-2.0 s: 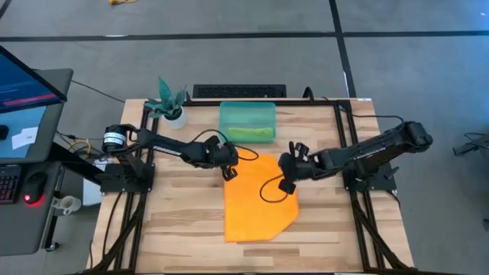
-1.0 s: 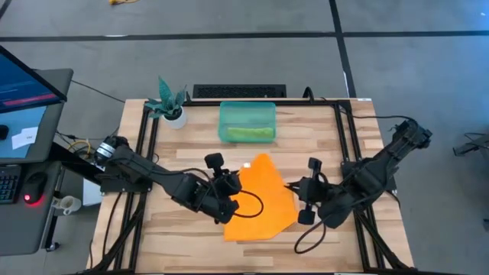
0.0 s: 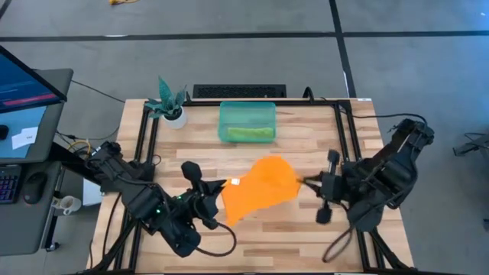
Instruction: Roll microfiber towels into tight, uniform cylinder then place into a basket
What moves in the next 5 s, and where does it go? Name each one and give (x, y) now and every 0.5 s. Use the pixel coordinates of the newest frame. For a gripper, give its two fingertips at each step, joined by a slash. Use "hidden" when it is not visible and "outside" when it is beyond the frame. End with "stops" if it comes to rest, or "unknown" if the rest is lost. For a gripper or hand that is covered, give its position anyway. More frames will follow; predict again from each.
orange microfiber towel: (261, 188) (261, 184) (261, 191) (260, 193) (259, 189) (257, 177) (254, 178) (253, 183) (255, 186) (256, 189) (256, 192)
robot's left gripper: (227, 181)/(227, 181) (224, 161)/(224, 161) (223, 176)/(223, 176) (217, 193)/(217, 193) (217, 169)/(217, 169) (218, 148)/(218, 148) (218, 157)/(218, 157) (220, 138)/(220, 138) (218, 122)/(218, 122) (219, 176)/(219, 176) (216, 196)/(216, 196)
robot's right gripper: (298, 178)/(298, 178) (300, 181)/(300, 180) (305, 196)/(305, 195) (317, 211)/(317, 211) (304, 168)/(305, 168) (296, 153)/(296, 152) (293, 168)/(293, 168) (299, 142)/(300, 142) (304, 134)/(304, 133) (302, 187)/(302, 187) (298, 209)/(298, 209)

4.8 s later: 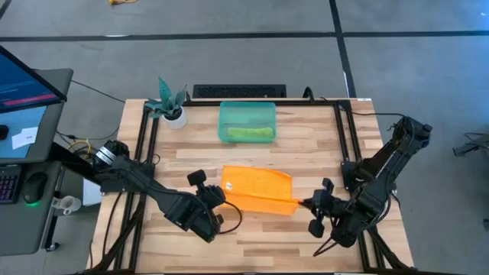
robot's left gripper: (218, 189)/(218, 189) (216, 192)/(216, 192) (218, 182)/(218, 182) (221, 185)/(221, 185) (224, 176)/(224, 176) (226, 171)/(227, 173) (224, 169)/(226, 174) (222, 173)/(223, 178) (219, 156)/(221, 161) (255, 181)/(256, 186) (251, 183)/(252, 188)
robot's right gripper: (300, 203)/(300, 203) (294, 201)/(294, 201) (292, 191)/(292, 191) (287, 195)/(288, 195) (287, 184)/(287, 183) (286, 180)/(286, 180) (285, 179)/(288, 176) (291, 172)/(296, 167) (295, 156)/(299, 150) (287, 163)/(290, 156) (284, 161)/(287, 156)

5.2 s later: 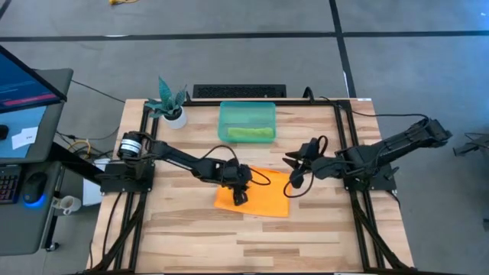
orange microfiber towel: (254, 190) (252, 185) (249, 180) (246, 175) (246, 175) (243, 185) (237, 193) (231, 189) (231, 189) (237, 193) (241, 195)
robot's left gripper: (248, 183)/(249, 188) (240, 171)/(241, 176) (249, 169)/(251, 174) (265, 187)/(266, 192) (262, 192)/(262, 197) (250, 205)/(249, 210) (227, 217)/(227, 222) (230, 192)/(230, 198) (234, 166)/(237, 170) (245, 174)/(247, 178) (251, 172)/(252, 176)
robot's right gripper: (282, 159)/(285, 154) (282, 158)/(285, 153) (282, 158)/(285, 153) (282, 152)/(286, 147) (282, 153)/(285, 148) (283, 153)/(286, 148) (283, 153)/(286, 148) (283, 149)/(286, 145) (283, 149)/(287, 145) (283, 149)/(286, 145) (281, 157)/(284, 152)

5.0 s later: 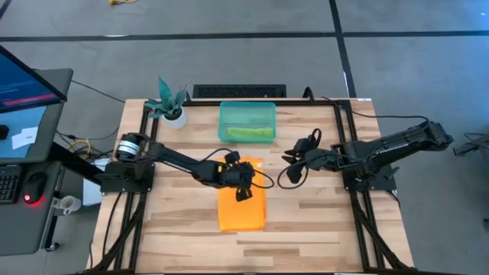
orange microfiber towel: (241, 195) (241, 195) (241, 195) (241, 195) (241, 195) (241, 195) (241, 195) (246, 192) (251, 190) stops
robot's left gripper: (251, 172)/(252, 176) (222, 165)/(224, 169) (217, 178)/(219, 183) (215, 177)/(217, 182) (218, 178)/(220, 183) (220, 178)/(222, 183) (215, 181)/(217, 186) (212, 183)/(214, 187) (215, 185)/(216, 189) (235, 196)/(235, 202) (223, 197)/(223, 202)
robot's right gripper: (281, 157)/(284, 152) (264, 170)/(266, 165) (254, 175)/(256, 170) (251, 175)/(252, 175) (254, 173)/(254, 173) (254, 173)/(254, 172) (253, 173)/(253, 173) (261, 174)/(261, 173) (269, 173)/(269, 173) (274, 178)/(274, 177) (268, 209)/(268, 209)

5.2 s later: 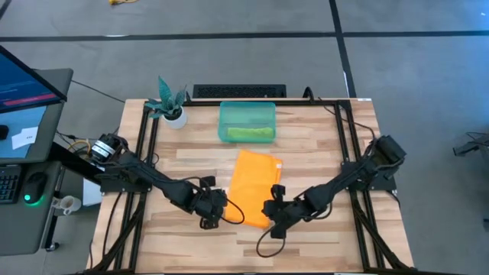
robot's left gripper: (221, 200)/(222, 205) (221, 199)/(222, 205) (225, 200)/(226, 206) (226, 196)/(227, 203) (231, 193)/(232, 204) (240, 204)/(238, 215) (246, 216)/(243, 226) (245, 216)/(242, 226) (246, 214)/(243, 224) (245, 217)/(243, 221) (245, 223)/(245, 223)
robot's right gripper: (262, 213)/(262, 212) (262, 215)/(262, 214) (274, 212)/(274, 211) (277, 206)/(277, 205) (298, 200)/(298, 199) (296, 207)/(297, 204) (291, 219)/(290, 209) (284, 226)/(281, 214) (283, 226)/(280, 214) (282, 220)/(282, 218) (282, 221)/(282, 220)

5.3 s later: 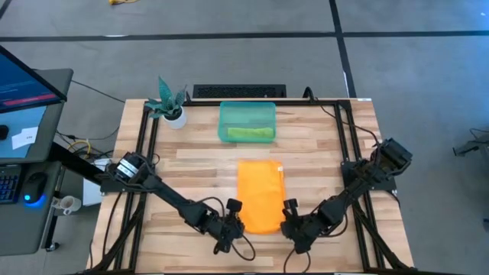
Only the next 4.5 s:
orange microfiber towel: (261, 196) (264, 206) (267, 201) (267, 196) stops
robot's left gripper: (244, 226)/(244, 226) (241, 227)/(241, 227) (243, 202)/(243, 202) (247, 180)/(247, 180) (247, 181)/(247, 181) (246, 178)/(246, 183) (243, 185)/(243, 192) (255, 184)/(255, 191) (258, 180)/(257, 187) (256, 180)/(256, 186)
robot's right gripper: (281, 227)/(281, 227) (284, 242)/(284, 241) (287, 214)/(287, 213) (287, 193)/(287, 193) (286, 190)/(286, 190) (285, 190)/(286, 187) (290, 186)/(295, 176) (290, 180)/(295, 170) (287, 192)/(288, 184) (286, 183)/(286, 182)

